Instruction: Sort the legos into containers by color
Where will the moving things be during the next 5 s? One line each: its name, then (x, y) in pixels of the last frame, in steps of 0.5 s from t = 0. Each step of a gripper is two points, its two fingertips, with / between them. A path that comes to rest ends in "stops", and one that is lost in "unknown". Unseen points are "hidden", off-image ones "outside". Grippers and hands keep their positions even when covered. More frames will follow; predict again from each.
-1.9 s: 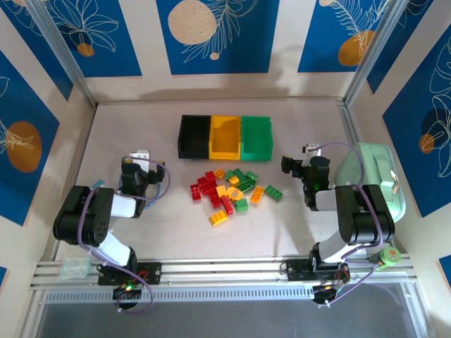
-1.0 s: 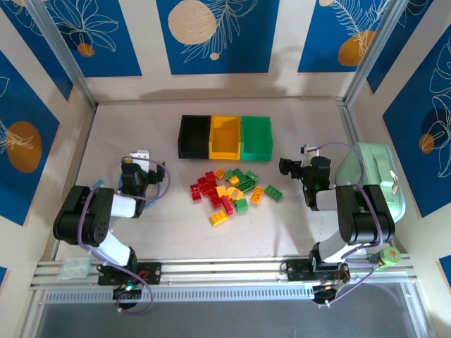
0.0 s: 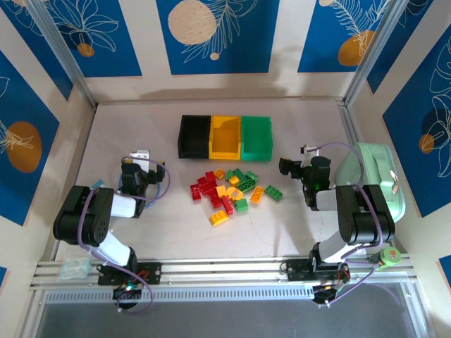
robot's left gripper: (133, 161)/(158, 162) (123, 139)/(149, 134) (169, 166)/(189, 166) (185, 184)/(198, 183) (186, 196)/(200, 195) (187, 198)/(200, 196) (186, 197)/(197, 197) (185, 196)/(199, 196) (186, 196)/(194, 196) (187, 191)/(193, 191) (190, 168)/(195, 168)
robot's right gripper: (286, 158)/(308, 158) (284, 122)/(308, 123) (271, 155)/(292, 163) (265, 163)/(286, 168) (261, 166)/(282, 170) (261, 168)/(282, 172) (262, 166)/(283, 171) (263, 166)/(284, 171) (264, 165)/(285, 170) (264, 167)/(285, 172) (265, 171)/(286, 176)

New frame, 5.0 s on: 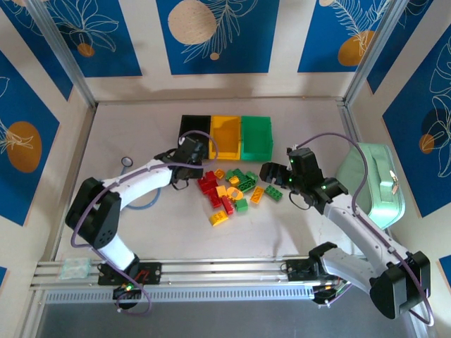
robot's left gripper: (189, 168)/(195, 169) (190, 144)/(195, 144) (188, 141)/(198, 141) (181, 142)/(194, 142) (172, 171)/(185, 170) (168, 182)/(180, 180) (167, 185)/(179, 183) stops
robot's right gripper: (265, 171)/(286, 176) (268, 175)/(288, 180) (268, 177)/(288, 182) (256, 184)/(278, 185) (231, 191)/(250, 185) (216, 203)/(231, 195) (207, 223)/(222, 212) (209, 223)/(225, 211) (211, 223)/(228, 211) (213, 222)/(227, 212) (207, 223)/(225, 212)

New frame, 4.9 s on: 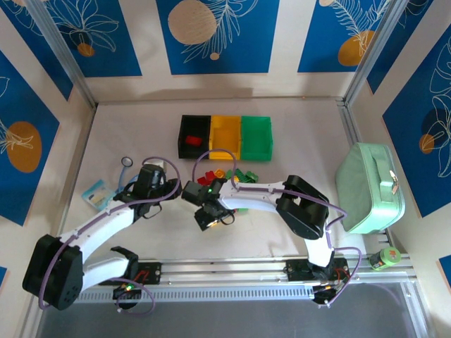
long yellow lego brick: (218, 219) (217, 219) (217, 219) hidden (224, 152) hidden hidden hidden (225, 146) stops
robot's left gripper: (165, 187)/(177, 185) (164, 186)/(176, 184) (163, 186)/(176, 183) (161, 184)/(174, 182) (160, 184)/(173, 182) (161, 184)/(174, 183) (165, 186)/(178, 186) (170, 188)/(183, 188) (173, 188)/(187, 188) stops
robot's right gripper: (208, 223)/(225, 212) (208, 221)/(225, 211) (209, 223)/(224, 214) (210, 220)/(223, 213) (209, 167)/(223, 162) (219, 143)/(232, 140) (216, 134)/(235, 130) (236, 155)/(257, 151) (263, 193)/(284, 192) stops

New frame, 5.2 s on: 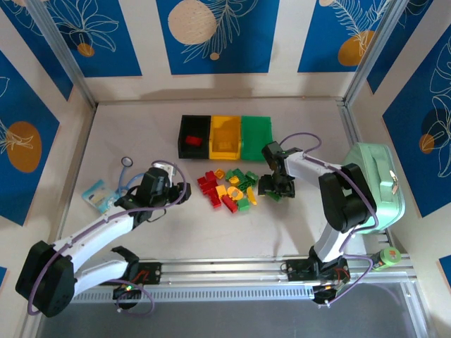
long green lego brick: (273, 193) (274, 192) (271, 192) (270, 190) (268, 189) (262, 175) (256, 152) (259, 144) (259, 145) hidden hidden
robot's right gripper: (266, 194)/(285, 195) (269, 196)/(282, 196) (266, 190)/(275, 190) (266, 189)/(278, 190) (268, 192)/(275, 193) (261, 176)/(268, 176) (252, 147)/(258, 147) (248, 134)/(264, 134) (245, 157)/(259, 155) (240, 195)/(251, 192) (237, 203)/(251, 201)

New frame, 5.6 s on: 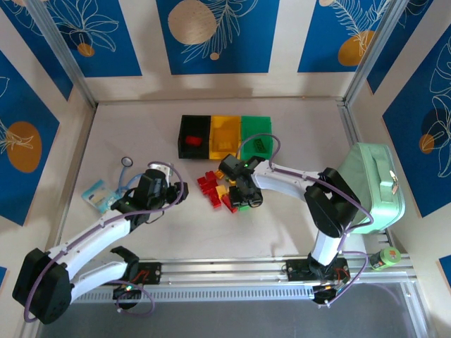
square green lego brick: (243, 204) (243, 203) (244, 202) (243, 203) (242, 204) (242, 204) (242, 197) (255, 144) (254, 140) (254, 144) hidden
long red lego brick: (230, 204) (225, 205) (221, 207) stops
robot's left gripper: (171, 186)/(185, 186) (172, 186)/(185, 186) (172, 186)/(186, 186) (172, 186)/(186, 186) (172, 186)/(186, 186) (172, 186)/(185, 186) (172, 186)/(185, 186) (176, 188)/(189, 190) (183, 195)/(196, 198) (192, 204)/(205, 208) (203, 212)/(215, 218)
robot's right gripper: (238, 204)/(251, 202) (239, 203)/(252, 201) (241, 202)/(250, 201) (241, 201)/(250, 199) (235, 203)/(252, 199) (238, 204)/(250, 201) (238, 198)/(248, 196) (248, 144)/(257, 145) (249, 136)/(263, 136) (250, 138)/(265, 138) (252, 151)/(267, 152)

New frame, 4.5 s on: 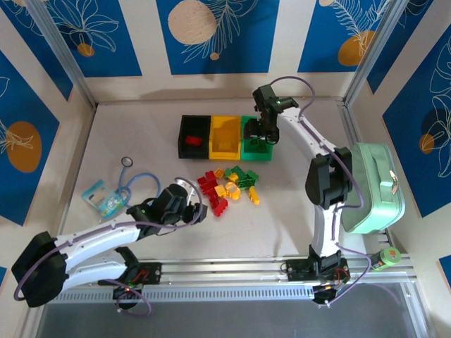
long red lego brick: (221, 207) (221, 207) (221, 207) (222, 206) (213, 188) (199, 157) (192, 142) hidden (202, 142) stops
robot's left gripper: (192, 204)/(205, 208) (203, 212)/(215, 218) (211, 210)/(223, 216) (218, 210)/(222, 212) (213, 195)/(216, 196) (194, 162)/(198, 162) (191, 142)/(194, 142) (188, 146)/(200, 145) (180, 159)/(192, 158) (173, 175)/(185, 175) (170, 182)/(182, 182)
robot's right gripper: (250, 138)/(265, 138) (252, 151)/(267, 152) (253, 157)/(268, 158) (256, 164)/(270, 165) (258, 170)/(272, 172) (259, 179)/(272, 181) (252, 183)/(265, 184) (248, 185)/(262, 185) (232, 190)/(246, 188) (226, 189)/(239, 186) (217, 187)/(229, 182)

